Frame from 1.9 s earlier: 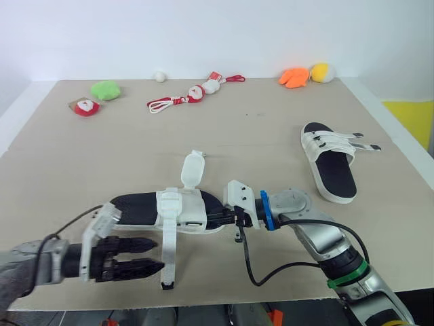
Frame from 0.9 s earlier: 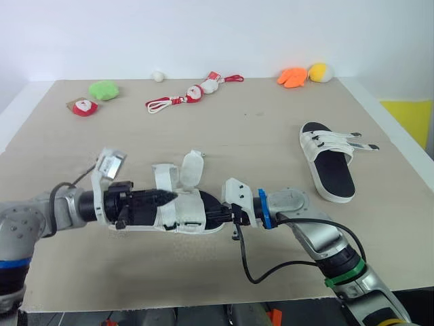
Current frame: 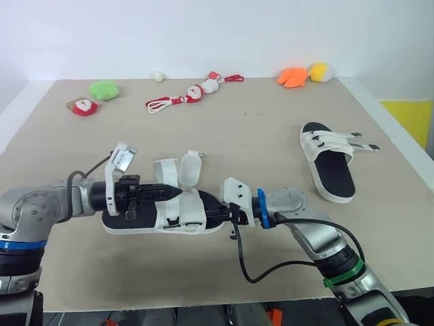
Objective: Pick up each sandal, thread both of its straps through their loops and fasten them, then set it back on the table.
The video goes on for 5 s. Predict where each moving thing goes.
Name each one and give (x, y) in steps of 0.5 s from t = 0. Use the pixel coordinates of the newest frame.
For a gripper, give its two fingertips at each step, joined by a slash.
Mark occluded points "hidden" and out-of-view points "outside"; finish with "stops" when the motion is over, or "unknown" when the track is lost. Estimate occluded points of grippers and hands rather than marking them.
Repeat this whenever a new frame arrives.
left gripper: (180, 192)/(183, 191) (180, 196)/(182, 195) (177, 196)/(180, 196) (176, 198)/(178, 197) (175, 200)/(178, 200) (173, 202)/(176, 202) (174, 209)/(177, 209) (174, 216)/(177, 217) (165, 224)/(171, 230) (148, 242)/(158, 264) (154, 245)/(166, 265)

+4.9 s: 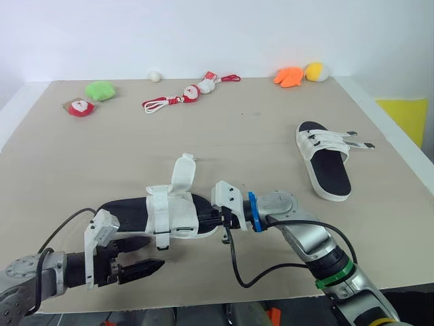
left gripper: (152, 240)/(165, 261) (160, 265)/(168, 277) (169, 291)/(171, 293) (158, 288)/(165, 304) (138, 248)/(150, 285) (130, 229)/(138, 262) (149, 252)/(154, 274) (168, 275)/(171, 285) (178, 272)/(180, 274) (175, 229)/(178, 230) (172, 257)/(177, 244)

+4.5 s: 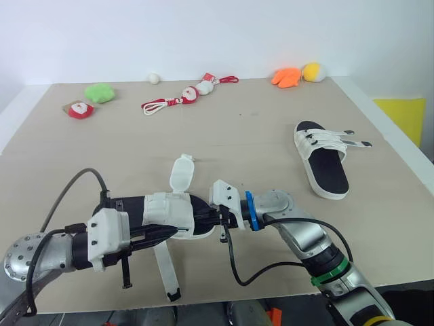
black and white strap sandal: (156, 214) (156, 214) (156, 214) (156, 214) (156, 214) (156, 214) (156, 212) (158, 204) (158, 198) stops
left gripper: (175, 229)/(178, 230) (172, 257)/(177, 244) (168, 281)/(175, 256) (171, 282)/(180, 257) (181, 277)/(190, 254) (195, 260)/(198, 254) (188, 203)/(190, 204) (173, 172)/(175, 173) (164, 163)/(166, 163) (166, 164)/(168, 164) (167, 158)/(169, 157)

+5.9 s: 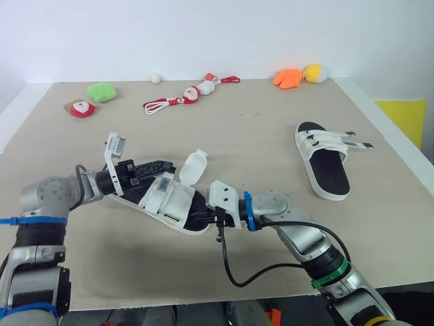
left gripper: (174, 168)/(174, 164) (175, 172)/(177, 170) (176, 168)/(178, 166) (176, 163)/(178, 161) (169, 169)/(172, 166) (145, 175)/(150, 180) (148, 196)/(156, 216) (147, 197)/(154, 215) (153, 187)/(155, 195) (168, 169)/(163, 161) (183, 160)/(175, 146)
right gripper: (189, 216)/(190, 220) (189, 216)/(190, 220) (189, 215)/(190, 219) (189, 213)/(190, 217) (189, 213)/(190, 217) (190, 209)/(191, 213) (193, 202)/(193, 206) (193, 200)/(194, 204) stops

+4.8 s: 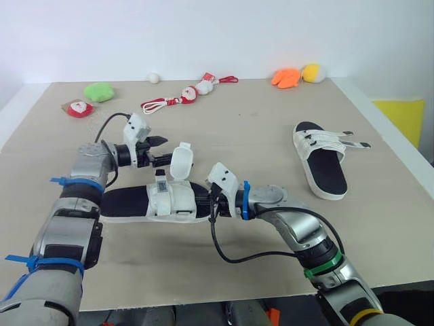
left gripper: (178, 158)/(168, 140) (191, 164)/(186, 154) (200, 159)/(199, 156) (202, 140)/(203, 137) (216, 165)/(217, 161) (206, 178)/(201, 153) (168, 188)/(170, 185) (161, 206)/(168, 222) (179, 225)/(183, 231) (191, 220)/(194, 221) (194, 182)/(196, 181)

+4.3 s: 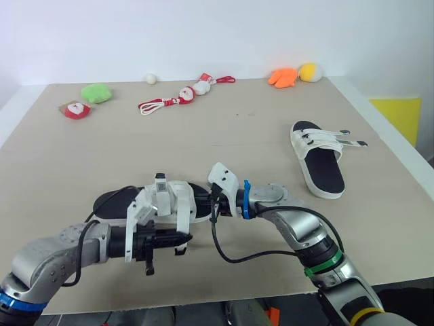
black and white strap sandal: (155, 204) (156, 202) (157, 200) (156, 200) (156, 200) (156, 200) (157, 200) (157, 200) (157, 200) (158, 197) (158, 195)
left gripper: (190, 236)/(193, 236) (193, 197)/(195, 197) (193, 170)/(196, 170) (188, 191)/(191, 190) (189, 193)/(192, 193) (191, 195)/(193, 195) (191, 195)/(194, 194) (191, 194)/(194, 193) (192, 197)/(195, 197) (191, 191)/(193, 191) (188, 192)/(191, 191)

